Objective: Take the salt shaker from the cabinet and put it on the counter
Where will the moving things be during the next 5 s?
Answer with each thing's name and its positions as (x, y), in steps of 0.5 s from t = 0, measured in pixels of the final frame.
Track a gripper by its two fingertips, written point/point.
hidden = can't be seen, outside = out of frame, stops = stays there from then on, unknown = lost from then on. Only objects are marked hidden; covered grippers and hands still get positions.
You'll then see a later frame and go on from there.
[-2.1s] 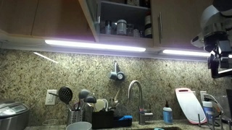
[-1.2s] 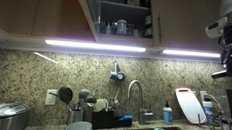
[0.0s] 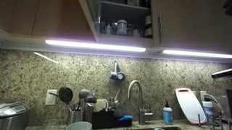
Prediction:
black robot gripper: outside outside outside outside outside outside outside outside outside (127, 9)/(136, 10) (123, 9)/(133, 13)

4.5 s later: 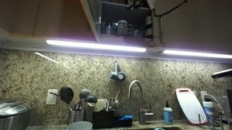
black robot gripper: (127, 9)/(136, 10) (123, 9)/(132, 13) (119, 9)/(129, 17) (115, 13)/(124, 23) (112, 16)/(122, 25) (110, 17)/(120, 26) (111, 17)/(120, 26) (110, 11)/(120, 21) (108, 7)/(118, 19) (110, 8)/(119, 16) (115, 10)/(122, 11)

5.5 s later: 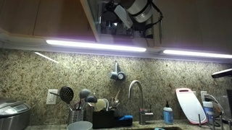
white jar with label: (121, 28) (121, 28) (121, 28) hidden hidden hidden hidden hidden hidden (126, 29) (126, 29)
black robot gripper: (104, 14)/(113, 21) (102, 18)/(111, 23) (102, 19)/(112, 24) (102, 21)/(112, 26) (102, 22)/(112, 27) (102, 21)/(112, 26) (101, 20)/(111, 25) (102, 19)/(111, 25) (102, 19)/(112, 25) (107, 16)/(116, 21) (108, 14)/(117, 20)

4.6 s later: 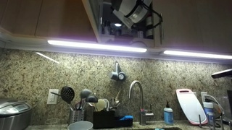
small clear salt shaker with dark cap: (107, 28) (107, 28) (107, 28) (107, 28) (107, 28) (107, 28) (107, 28) (107, 28) (107, 27) (106, 22) (106, 14)
black robot gripper: (109, 14)/(117, 19) (108, 14)/(117, 20) (107, 15)/(116, 20) (105, 18)/(114, 23) (103, 21)/(113, 25) (103, 22)/(113, 26) (103, 23)/(112, 26) (103, 23)/(111, 26) (103, 23)/(110, 25) (103, 18)/(109, 19) (103, 9)/(109, 10)

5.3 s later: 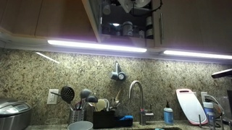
small clear salt shaker with dark cap: (106, 7) (113, 10) (112, 11) (111, 16) (111, 23) (111, 31) hidden hidden hidden hidden hidden
black robot gripper: (103, 2)/(109, 4) (110, 5)/(116, 6) (109, 6)/(115, 7) (108, 10)/(115, 11) (108, 12)/(116, 15) (108, 15)/(117, 20) (108, 16)/(118, 22) (112, 21)/(121, 27) (110, 19)/(120, 26) (109, 18)/(119, 25) (109, 18)/(119, 25)

